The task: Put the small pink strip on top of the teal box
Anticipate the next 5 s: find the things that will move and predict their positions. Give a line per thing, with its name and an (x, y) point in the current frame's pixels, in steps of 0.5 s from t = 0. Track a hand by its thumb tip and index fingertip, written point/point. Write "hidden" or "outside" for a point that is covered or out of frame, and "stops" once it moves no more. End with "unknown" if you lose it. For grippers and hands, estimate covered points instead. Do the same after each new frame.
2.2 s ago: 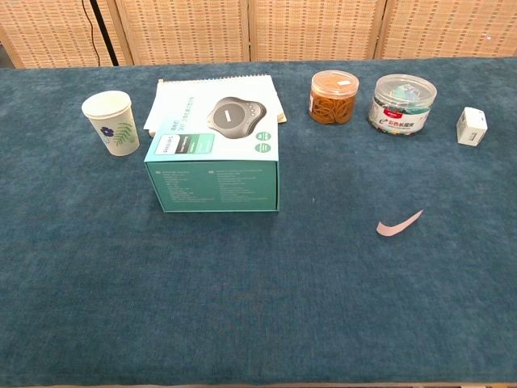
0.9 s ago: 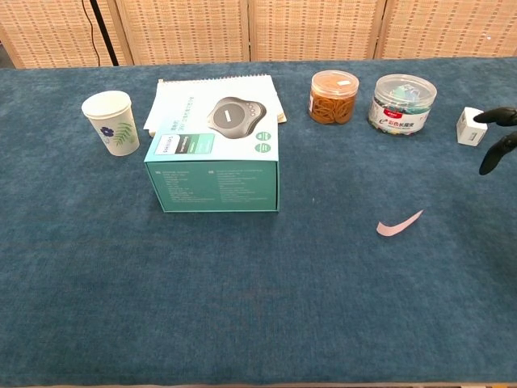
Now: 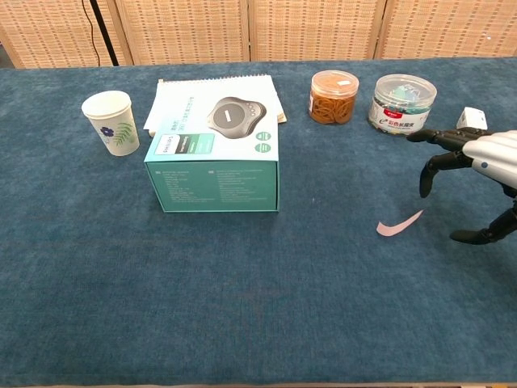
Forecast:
small pink paper strip: (398, 227) (398, 227) (398, 227) (398, 227) (399, 228) (400, 226) (402, 202) (386, 136) (330, 94) (281, 104) (251, 121)
right robot hand: (452, 236)/(424, 196) (431, 230)/(410, 203) (422, 228)/(406, 210) (416, 230)/(406, 216) (414, 230)/(409, 220) (415, 227)/(412, 219) (419, 202)/(418, 195) (404, 137)/(403, 129) (346, 93)/(345, 86) (297, 101)/(295, 95) (265, 113)/(263, 108)

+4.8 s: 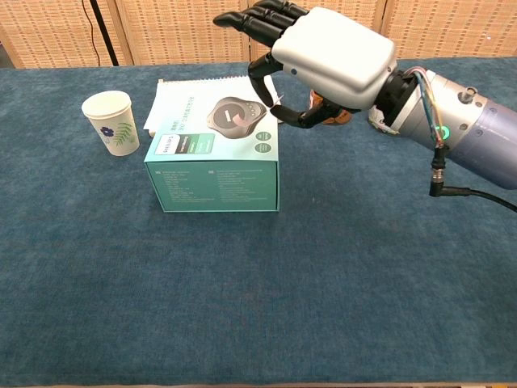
small pink paper strip: (257, 115) (243, 130) (242, 135) (245, 134) (253, 138) stops
left robot hand: outside outside outside outside outside outside outside outside (32, 136)/(79, 74) (142, 150)/(183, 93) (182, 171)/(216, 120)
right robot hand: (272, 110)/(270, 104) (255, 119)/(252, 114) (254, 122)/(250, 118) (257, 120)/(212, 100) (282, 66)/(228, 36) (380, 35)/(335, 0) outside outside outside outside outside

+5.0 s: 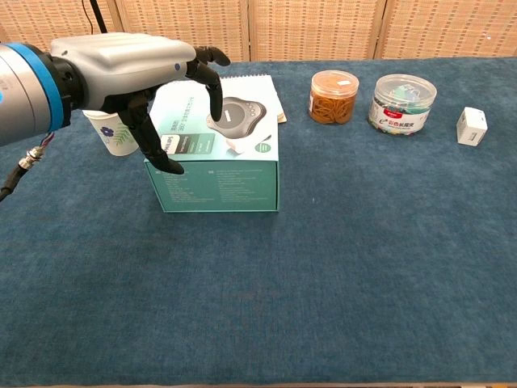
small pink paper strip: (253, 138) (253, 138) (253, 138) (253, 138) (252, 138) (242, 135) stops
left robot hand: (182, 171)/(216, 120) (199, 180)/(229, 132) (217, 182)/(237, 138) (224, 182)/(236, 140) (222, 189)/(234, 146) (217, 196)/(229, 154) (215, 199)/(228, 157) (207, 196)/(219, 155) (208, 200)/(221, 158) (212, 202)/(225, 159) (200, 167)/(211, 123)

